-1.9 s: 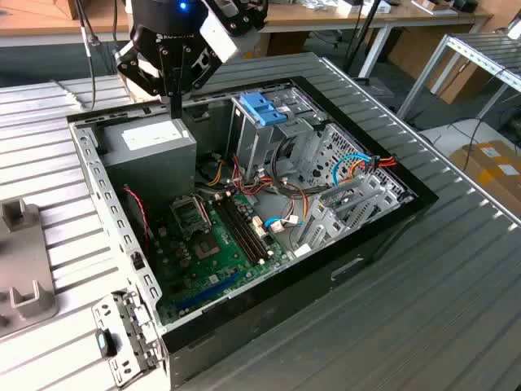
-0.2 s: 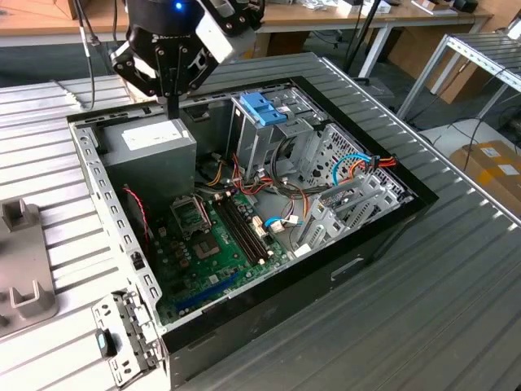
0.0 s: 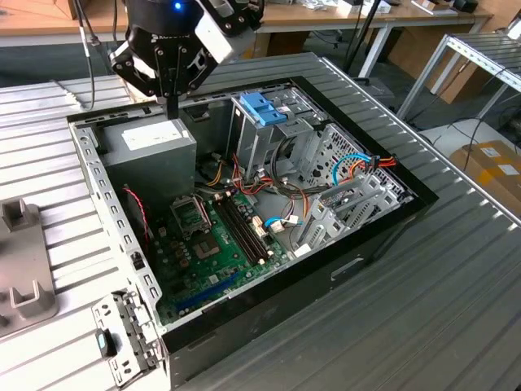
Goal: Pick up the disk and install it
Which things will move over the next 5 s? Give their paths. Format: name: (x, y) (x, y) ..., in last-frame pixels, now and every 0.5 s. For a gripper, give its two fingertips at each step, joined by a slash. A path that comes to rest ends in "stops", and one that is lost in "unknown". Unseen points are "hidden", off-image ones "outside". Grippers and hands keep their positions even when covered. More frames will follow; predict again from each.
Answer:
gripper: (173, 118)/(173, 118) (171, 118)/(171, 118) (170, 119)/(170, 119) (169, 119)/(169, 119) (168, 119)/(168, 119) (167, 119)/(167, 119) (165, 120)/(165, 120) (164, 120)/(163, 120) (162, 120)/(162, 120) stops

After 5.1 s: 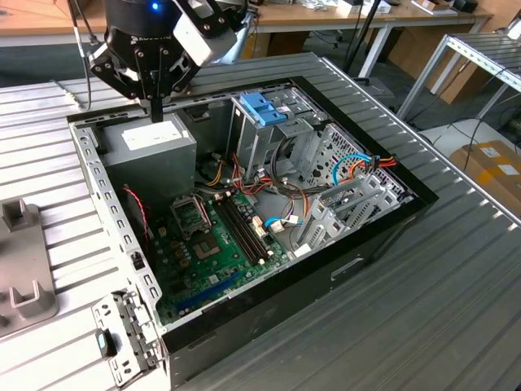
gripper: (158, 121)/(158, 121) (156, 122)/(156, 122) (154, 122)/(154, 122) (152, 123)/(152, 123) (150, 123)/(150, 123) (149, 123)/(148, 123) (147, 124)/(147, 124) (144, 124)/(144, 124) (142, 125)/(142, 125) stops

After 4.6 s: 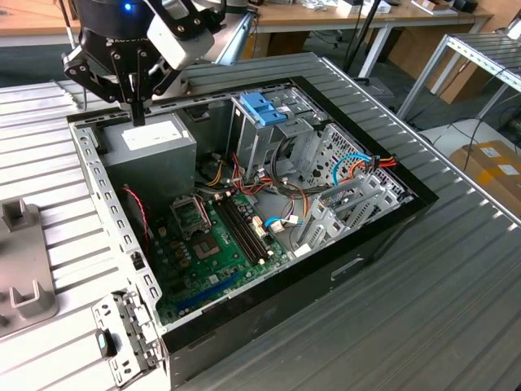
gripper: (140, 125)/(140, 125) (138, 126)/(138, 126) (136, 126)/(136, 126) (134, 126)/(134, 126) (132, 127)/(132, 127) (131, 127)/(130, 127) (128, 128)/(128, 128) (126, 128)/(126, 128) (124, 129)/(124, 129) (122, 129)/(121, 129) (119, 130)/(119, 130)

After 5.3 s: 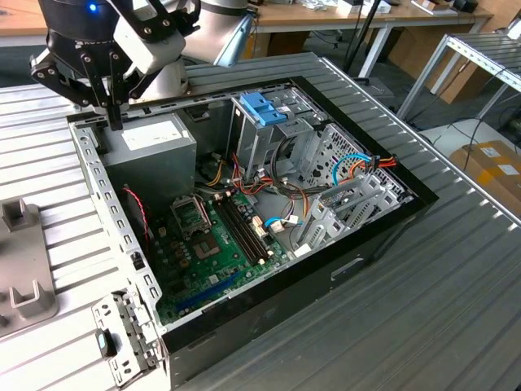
gripper: (118, 130)/(118, 130) (117, 130)/(116, 130) (115, 131)/(115, 131) (113, 131)/(113, 131) (111, 131)/(111, 131) (109, 132)/(108, 132) (107, 132)/(107, 132) (105, 133)/(104, 133) (103, 133)/(103, 133) stops

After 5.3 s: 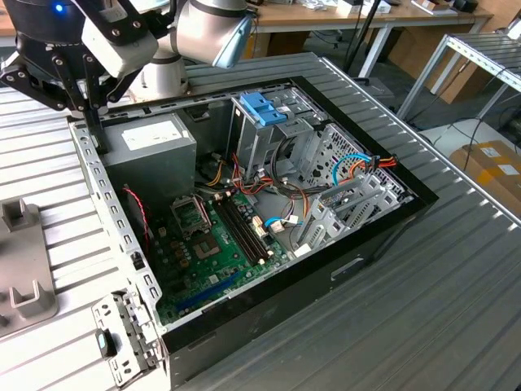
gripper: (98, 134)/(97, 134) (96, 135)/(96, 135) (94, 135)/(94, 135) (93, 135)/(92, 135) (91, 136)/(91, 136) (89, 136)/(88, 136) (87, 137)/(87, 137) (86, 137)/(86, 137) (84, 137)/(84, 137) (82, 138)/(82, 138) (80, 138)/(79, 138)

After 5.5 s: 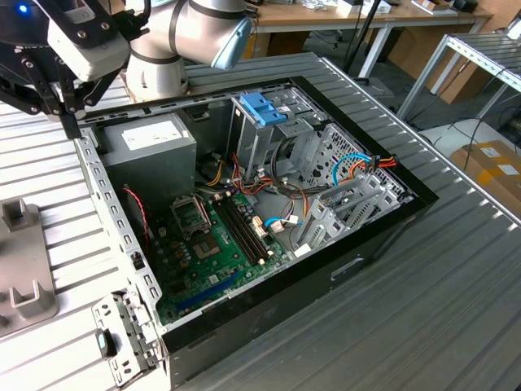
gripper: (77, 139)/(77, 139) (75, 139)/(75, 139) (73, 139)/(73, 140) (72, 140)/(71, 140) (70, 140)/(70, 140) (68, 141)/(68, 141) (65, 141)/(65, 141) (62, 142)/(62, 142) (56, 143)/(56, 143) (52, 144)/(52, 144) (48, 145)/(48, 145)

